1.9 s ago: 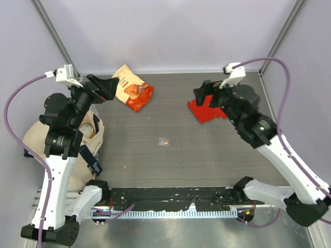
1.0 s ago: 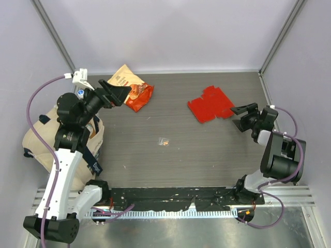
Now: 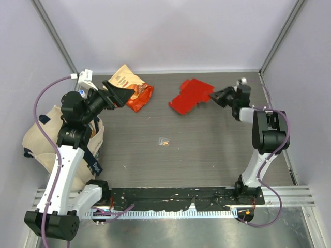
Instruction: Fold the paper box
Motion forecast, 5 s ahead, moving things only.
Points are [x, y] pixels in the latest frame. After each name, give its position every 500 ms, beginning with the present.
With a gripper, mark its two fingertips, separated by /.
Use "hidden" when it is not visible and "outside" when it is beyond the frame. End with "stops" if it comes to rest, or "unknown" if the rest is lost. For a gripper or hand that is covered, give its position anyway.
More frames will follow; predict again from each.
red paper box: [191, 96] [176, 98] [169, 104] [166, 110] [162, 116] [163, 130] [165, 139] [163, 134] [162, 131] [160, 137] [161, 137]
robot's left gripper: [122, 92]/[134, 90] [117, 104]/[129, 98] [129, 98]/[137, 97] [143, 99]/[143, 98] [144, 101]/[144, 101] [150, 114]/[150, 114] [154, 121]/[154, 121] [150, 106]/[154, 110] [144, 91]/[154, 94] [158, 100]/[161, 103] [167, 110]/[169, 113]
robot's right gripper: [209, 96]/[209, 96] [191, 83]/[191, 83] [187, 99]/[187, 99] [188, 104]/[188, 104] [192, 95]/[203, 92] [178, 113]/[183, 103] [174, 123]/[175, 113] [172, 120]/[172, 120] [171, 117]/[171, 117] [170, 121]/[170, 121] [170, 123]/[170, 122]

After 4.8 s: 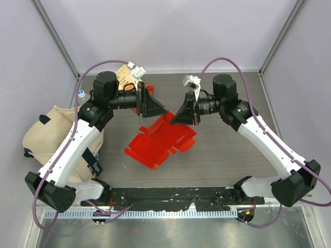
red paper box: [161, 139] [160, 134] [159, 130] [159, 127] [159, 125] [161, 126] [163, 133] [165, 140] [169, 145] [176, 148] [181, 145]
robot's left gripper: [165, 108]/[168, 112] [163, 105]/[167, 109] [134, 101]/[142, 101] [144, 107]/[148, 107] [146, 112]/[147, 112] [136, 109]/[144, 112] [145, 113]/[154, 118] [150, 117]/[157, 120] [157, 126]/[158, 126] [164, 131]/[164, 131] [168, 128]/[168, 128]
robot's right gripper: [170, 122]/[170, 122] [170, 120]/[170, 120] [173, 111]/[174, 111] [173, 109]/[173, 109] [171, 109]/[171, 109] [171, 108]/[171, 108] [170, 117]/[170, 117] [169, 126]/[169, 126] [172, 128]/[172, 128] [179, 131]/[179, 131] [184, 127]/[189, 124]

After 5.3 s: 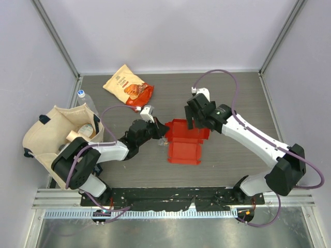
red paper box: [186, 140] [190, 140] [192, 141] [194, 141] [195, 141] [198, 145] [201, 151] [200, 140] [199, 136] stops
robot's left gripper: [168, 127]/[169, 127] [172, 128]/[173, 128] [176, 128]/[176, 128] [176, 129]/[177, 129] [179, 128]/[180, 128] [180, 130]/[180, 130] [177, 133]/[181, 134] [175, 135]/[182, 137] [173, 128]/[180, 130] [173, 132]/[179, 134] [179, 132]/[186, 135]
robot's right gripper: [192, 124]/[208, 121] [200, 115]/[208, 125] [192, 115]/[195, 125] [192, 121]/[193, 126] [195, 124]/[195, 124] [196, 128]/[196, 128] [198, 134]/[198, 134] [197, 124]/[197, 124] [194, 126]/[194, 126] [196, 127]/[196, 127] [197, 127]/[197, 127]

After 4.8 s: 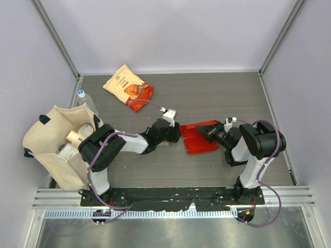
robot's left gripper: [174, 131]/[181, 134] [175, 133]/[186, 137] [175, 132]/[183, 134] [179, 129]/[186, 132] [167, 133]/[174, 136] [176, 122]/[180, 123] [186, 136]/[189, 137] [182, 134]/[189, 138] [184, 131]/[190, 134] [187, 130]/[191, 133] [186, 128]/[191, 131]

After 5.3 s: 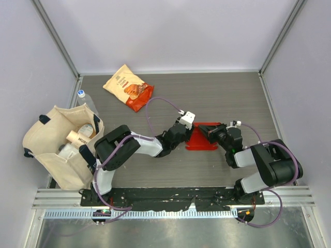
red paper box: [203, 135] [203, 134] [203, 133] [200, 130] [197, 128] stops
robot's left gripper: [186, 126]/[192, 129] [189, 121]/[189, 122] [187, 121]/[187, 121] [171, 126]/[182, 127] [169, 122]/[181, 125] [175, 121]/[186, 124] [178, 121]/[187, 123] [182, 119]/[185, 119] [182, 117]/[183, 117] [181, 118]/[182, 118] [180, 119]/[181, 119]
robot's right gripper: [199, 126]/[199, 126] [198, 123]/[198, 123] [197, 122]/[197, 122] [196, 126]/[196, 126] [210, 112]/[216, 118] [212, 114]/[220, 118] [215, 114]/[222, 119] [210, 111]/[217, 114] [207, 116]/[213, 118] [204, 117]/[210, 120] [202, 115]/[207, 118]

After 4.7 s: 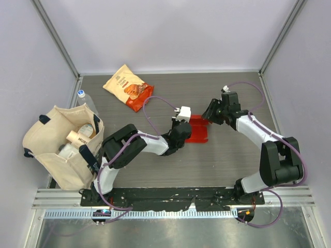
robot's right gripper: [202, 117]/[208, 119] [201, 114]/[206, 117] [201, 118]/[207, 120] [199, 115]/[206, 118] [199, 115]/[201, 117] [200, 114]/[203, 118] [212, 126]/[212, 126] [212, 125]/[212, 125] [211, 126]/[211, 126] [206, 126]/[206, 126] [208, 126]/[208, 126]

